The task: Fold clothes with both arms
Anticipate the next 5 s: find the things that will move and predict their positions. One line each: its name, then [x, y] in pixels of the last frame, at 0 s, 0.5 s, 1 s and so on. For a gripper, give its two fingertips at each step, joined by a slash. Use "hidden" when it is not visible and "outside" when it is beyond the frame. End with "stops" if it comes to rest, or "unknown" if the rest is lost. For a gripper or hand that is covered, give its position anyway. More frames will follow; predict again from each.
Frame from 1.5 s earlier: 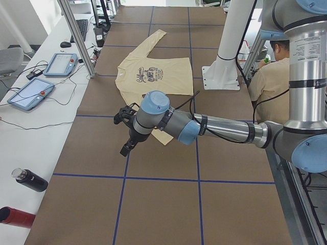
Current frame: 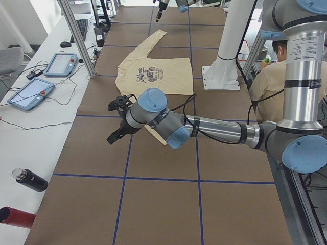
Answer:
robot's right gripper: [157, 22]/[158, 18] [155, 30]/[156, 27] [158, 31]/[158, 28] [159, 32]/[160, 29] [160, 32]/[160, 30] [159, 32]/[159, 31] [157, 29]/[157, 29] [147, 24]/[147, 24] [137, 36]/[137, 36] [129, 55]/[129, 55] [131, 68]/[131, 68]

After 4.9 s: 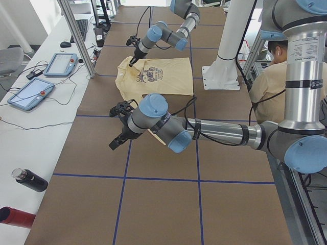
robot's left gripper: [113, 147]/[128, 136] [113, 147]/[128, 136] [115, 143]/[130, 133] [126, 131]/[138, 121] [142, 126]/[150, 116] [153, 126]/[159, 115] [163, 133]/[169, 123] [168, 137]/[174, 127] [170, 137]/[174, 131] [172, 136]/[173, 134] [172, 131]/[172, 131]
robot's right gripper: [131, 67]/[131, 67] [130, 71]/[133, 69] [126, 65]/[133, 59] [129, 48]/[134, 42] [142, 26]/[144, 20] [152, 14]/[152, 9] [155, 11]/[155, 7] stops

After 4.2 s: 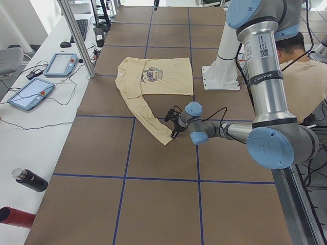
yellow long-sleeve shirt: [150, 84] [150, 84] [150, 83] [150, 83] [149, 79] [150, 77] stops
robot's left gripper: [171, 137]/[174, 132] [172, 135]/[172, 135] [172, 125]/[172, 125] [155, 112]/[155, 112] [135, 78]/[135, 78] [130, 54]/[131, 54] [135, 45]/[135, 45] [139, 43]/[139, 43] [140, 43]/[142, 36] [143, 50]/[147, 43] [151, 69]/[157, 61]
robot's right gripper: [155, 11]/[155, 7] [155, 11]/[154, 7] [155, 11]/[154, 6] [155, 11]/[154, 7] [155, 11]/[154, 7] [155, 11]/[154, 6] [155, 11]/[154, 7] [155, 11]/[154, 7] [155, 11]/[154, 6] [154, 12]/[154, 8] [158, 21]/[158, 17]

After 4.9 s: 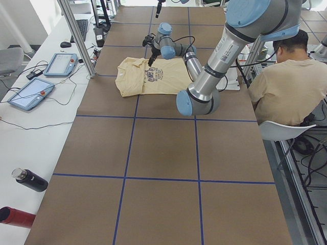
robot's left gripper: [150, 66]/[155, 58] [159, 83]/[165, 74] [177, 91]/[178, 81] [187, 95]/[187, 87] [189, 95]/[189, 91] [191, 95]/[191, 91] [191, 96]/[192, 92] [192, 96]/[192, 93] [192, 94]/[192, 94] [192, 93]/[192, 93] [192, 90]/[192, 90]
robot's right gripper: [157, 18]/[157, 15] [166, 34]/[167, 30] [176, 45]/[177, 41] [179, 47]/[180, 43] [179, 48]/[181, 43] [179, 48]/[181, 44] [180, 48]/[181, 44] [180, 48]/[181, 44] [180, 48]/[181, 44] [183, 52]/[184, 47] [185, 57]/[186, 53]

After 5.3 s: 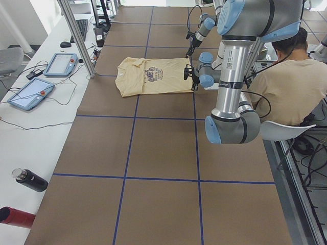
yellow long-sleeve shirt: [152, 77] [152, 77] [152, 77] [152, 76] [152, 76] [153, 76] [155, 75] [165, 74] [167, 75] [164, 79] [161, 79]
robot's left gripper: [192, 90]/[192, 90] [192, 90]/[192, 90] [192, 90]/[192, 90] [192, 89]/[192, 89] [192, 89]/[192, 89] [192, 89]/[192, 89] [192, 86]/[192, 86] [203, 69]/[203, 69] [209, 65]/[209, 65] [189, 75]/[189, 75] [168, 74]/[168, 74]
robot's right gripper: [186, 59]/[187, 56] [186, 59]/[187, 57] [186, 59]/[187, 57] [187, 60]/[187, 58] [187, 60]/[187, 58] [187, 60]/[187, 59] [187, 57]/[187, 56] [195, 45]/[195, 45] [199, 40]/[199, 40] [180, 49]/[180, 49] [166, 42]/[166, 42]

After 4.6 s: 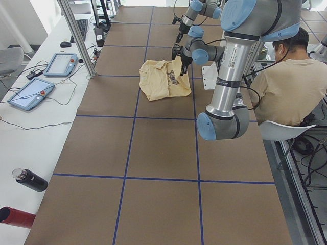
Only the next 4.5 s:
robot's left gripper: [182, 75]/[182, 75] [163, 75]/[163, 75] [148, 85]/[148, 85] [140, 94]/[140, 94] [139, 91]/[140, 89] [149, 92]/[153, 84] [166, 95]/[169, 85] [171, 96]/[174, 88] [173, 97]/[175, 90] [174, 94]/[174, 93]
robot's right gripper: [175, 47]/[175, 47] [163, 42]/[163, 42] [150, 48]/[150, 48] [145, 54]/[145, 54] [142, 53]/[143, 51] [144, 50]/[146, 44] stops

